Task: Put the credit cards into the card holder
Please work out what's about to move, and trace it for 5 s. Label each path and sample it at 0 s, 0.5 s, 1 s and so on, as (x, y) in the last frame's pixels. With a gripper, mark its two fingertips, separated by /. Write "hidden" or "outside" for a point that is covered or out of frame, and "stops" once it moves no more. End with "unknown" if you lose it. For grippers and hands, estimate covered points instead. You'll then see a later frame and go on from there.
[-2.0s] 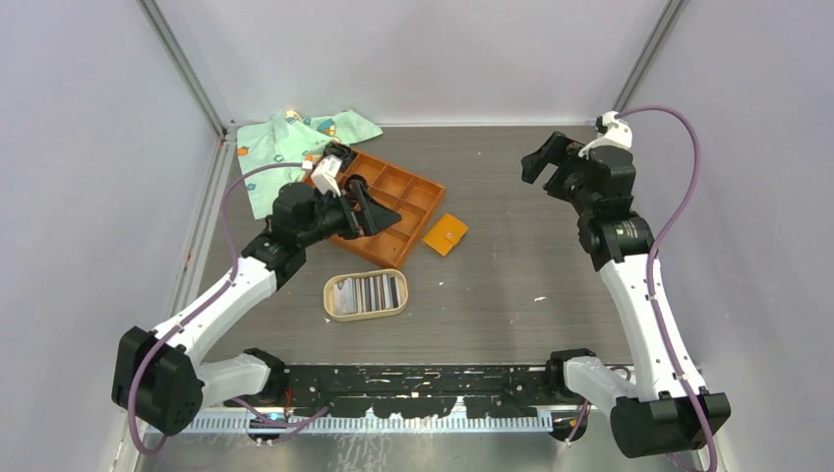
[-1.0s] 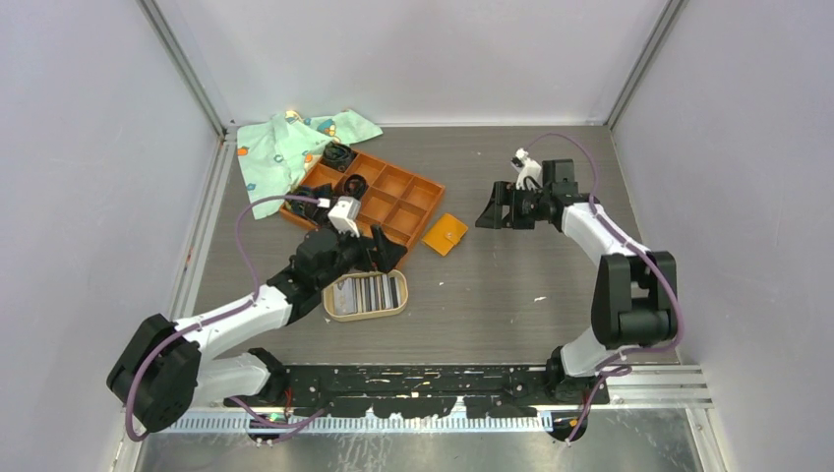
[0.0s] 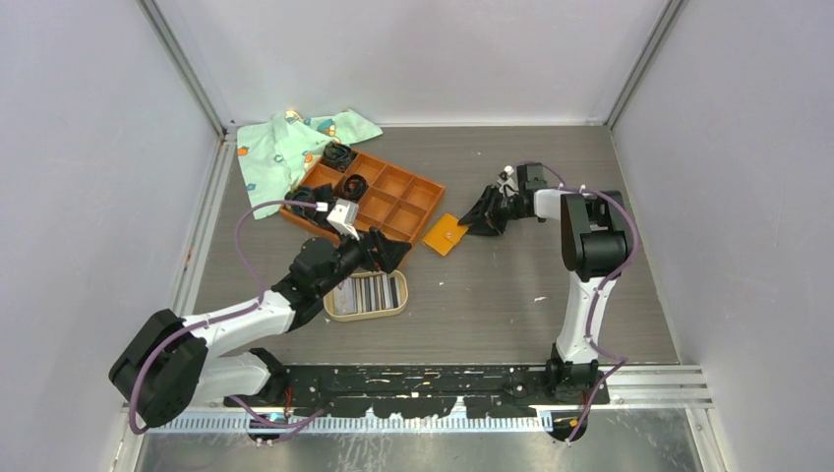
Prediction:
orange card holder: (446, 235) (448, 235) (458, 237) (457, 253) (453, 273) (449, 288) (451, 292) stops
robot's left gripper: (385, 236)/(409, 243) (387, 237)/(411, 245) (405, 252)/(424, 267) (412, 253)/(428, 276) (430, 266)/(435, 282) (437, 270)/(438, 271) (447, 273)/(449, 273) (445, 277)/(447, 276) stops
robot's right gripper: (459, 224)/(466, 232) (461, 227)/(461, 227) (470, 217)/(471, 217) (456, 255)/(456, 254) (451, 275)/(451, 274) (461, 273)/(466, 247) (472, 306)/(466, 282) (465, 302)/(460, 284) (456, 296)/(454, 289) (455, 300)/(455, 300) (459, 310)/(453, 296)

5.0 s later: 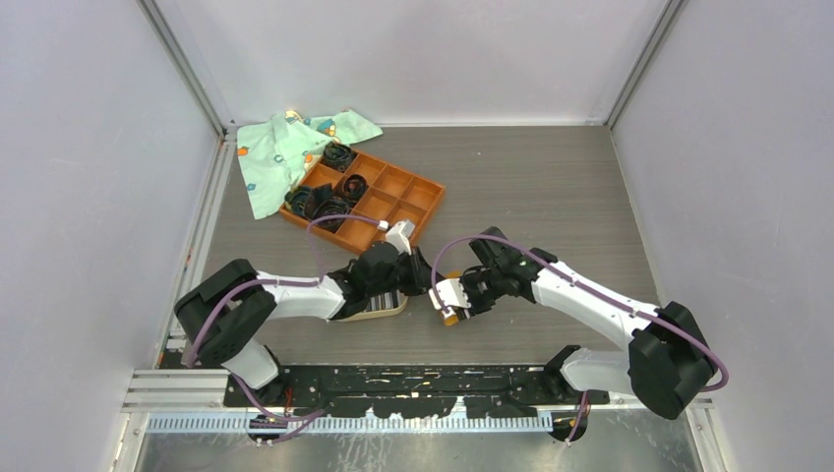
robot's left gripper: (443, 282)/(445, 282) (445, 284)/(447, 284) (437, 286)/(439, 285) (435, 284)/(437, 284) (438, 274)/(447, 274) (419, 261)/(439, 265) (391, 268)/(416, 277) (390, 273)/(412, 282) (406, 284)/(426, 293) (426, 277)/(450, 280) (432, 281)/(458, 283)
robot's right gripper: (459, 310)/(453, 296) (462, 308)/(456, 291) (454, 303)/(451, 296) (457, 304)/(455, 299) (473, 293)/(473, 293) (476, 301)/(473, 283) (449, 303)/(450, 280) (453, 284)/(453, 281) (459, 268)/(459, 268) stops

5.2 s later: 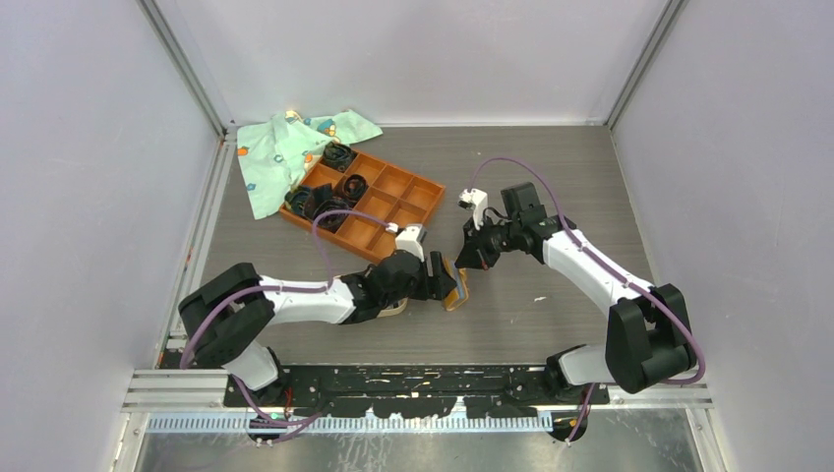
robot's left gripper: (432, 280)/(455, 282) (433, 278)/(442, 280) (430, 271)/(444, 275) (429, 271)/(445, 276) (427, 269)/(446, 276) (423, 262)/(442, 269) (422, 261)/(446, 272) (433, 260)/(449, 266) (443, 271)/(444, 271) (449, 290)/(450, 290) (440, 283)/(441, 282)
robot's right gripper: (457, 263)/(457, 263) (464, 259)/(464, 259) (465, 260)/(465, 260) (466, 260)/(466, 260) (466, 261)/(466, 261) (466, 261)/(466, 260) (465, 260)/(465, 260) (465, 260)/(465, 260) (478, 253)/(478, 253) (490, 249)/(497, 241) (486, 261)/(487, 259)

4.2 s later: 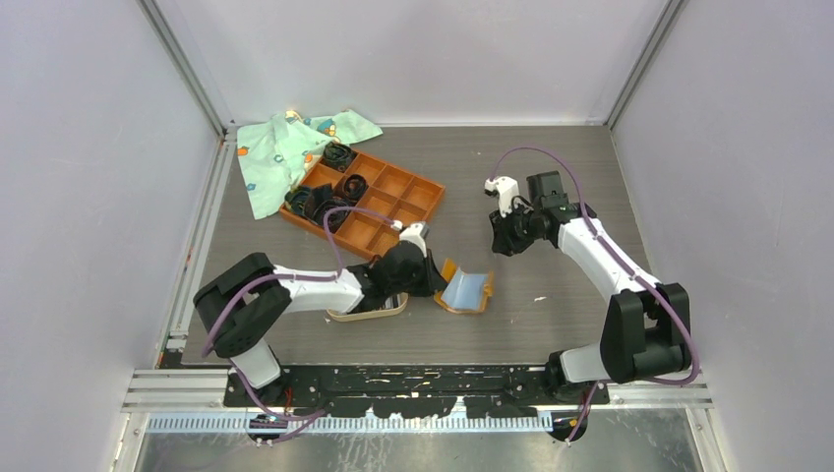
robot's left gripper: (444, 283)/(446, 283) (445, 287)/(446, 287) (439, 283)/(440, 283) (441, 283)/(442, 283) (446, 285)/(452, 284) (450, 284)/(464, 288) (458, 293)/(459, 293) (450, 284)/(453, 284) (405, 262)/(422, 270) (322, 277)/(350, 273) (319, 290)/(340, 285)
robot's right gripper: (493, 249)/(498, 245) (482, 255)/(484, 252) (489, 262)/(490, 261) (479, 276)/(479, 276) (457, 286)/(457, 286) (455, 287)/(455, 287) (461, 279)/(461, 279) (465, 258)/(467, 255) (439, 261)/(445, 248) (392, 285)/(403, 279) (376, 280)/(393, 276)

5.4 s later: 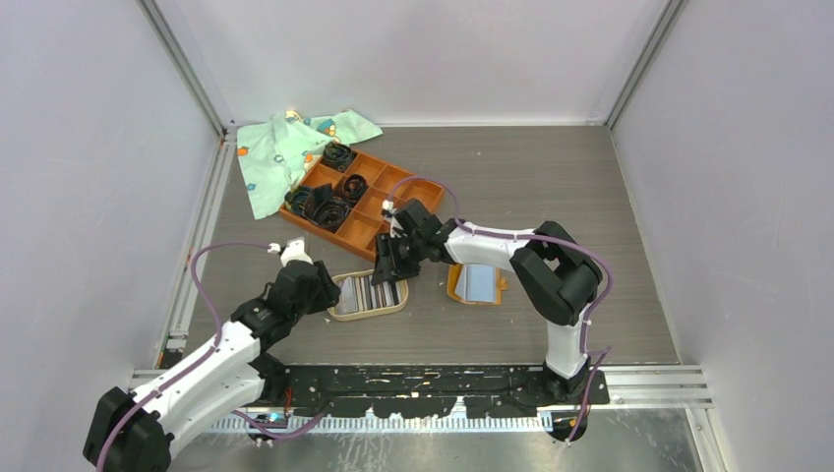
beige oval tray of cards: (367, 295) (374, 295) (380, 296) stops
black credit card: (395, 292) (401, 293) (407, 293) (409, 292) (410, 292) (410, 291) (410, 291) (410, 290) (410, 289) (413, 287) (413, 280)
robot's left gripper: (325, 293)/(339, 290) (332, 296)/(342, 293) (339, 296)/(348, 293) (340, 296)/(349, 294) (342, 296)/(350, 293) (343, 295)/(352, 293) (343, 294)/(353, 292) (344, 295)/(353, 292) (345, 293)/(354, 291) (348, 292)/(357, 290) (352, 285)/(370, 284)
robot's right gripper: (373, 283)/(387, 281) (368, 283)/(376, 284) (366, 287)/(379, 289) (368, 291)/(381, 291) (372, 294)/(382, 293) (379, 286)/(390, 287) (383, 285)/(395, 285) (391, 279)/(399, 280) (399, 278)/(403, 278) (408, 275)/(408, 275) (411, 263)/(411, 263)

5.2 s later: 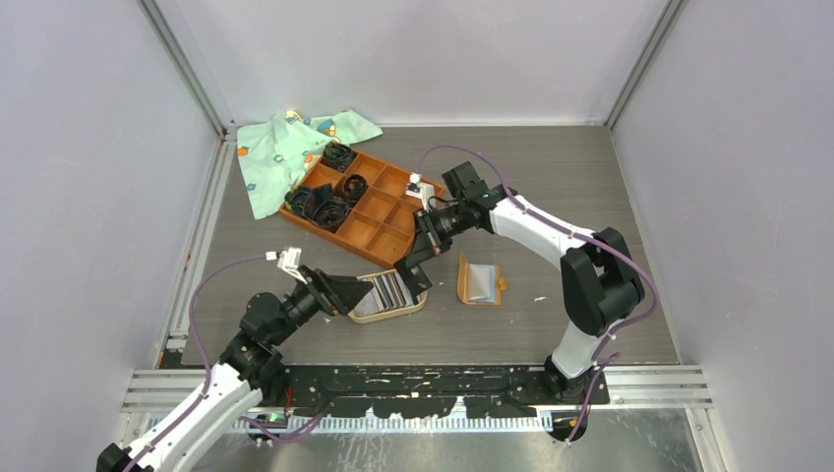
black credit card: (413, 276) (408, 274) (408, 275) (408, 278) (408, 281) (408, 284) (409, 287) (409, 290) (409, 293) stops
orange compartment tray: (364, 205) (364, 205) (364, 205) (360, 203) (357, 201) (354, 199) (351, 197) (348, 195) (344, 193) stops
green patterned cloth: (294, 154) (294, 154) (294, 154) (292, 153) (289, 153) (286, 152) (284, 152) (281, 151) (278, 151) stops
robot's left gripper: (357, 278)/(371, 282) (378, 277)/(387, 280) (396, 272)/(400, 274) (403, 271)/(404, 272) (405, 273)/(405, 273) (388, 276)/(389, 276) (372, 283)/(373, 283) (361, 282)/(362, 282) (358, 284)/(358, 285) (384, 281)/(385, 282) (409, 298)/(410, 299)
robot's right gripper: (407, 265)/(407, 265) (402, 260)/(402, 260) (401, 262)/(401, 262) (402, 262)/(402, 262) (408, 265)/(411, 259) (432, 274)/(436, 259) (434, 256)/(438, 251) (424, 236)/(430, 233) (402, 204)/(408, 202) (458, 222)/(466, 213) (489, 291)/(491, 278)

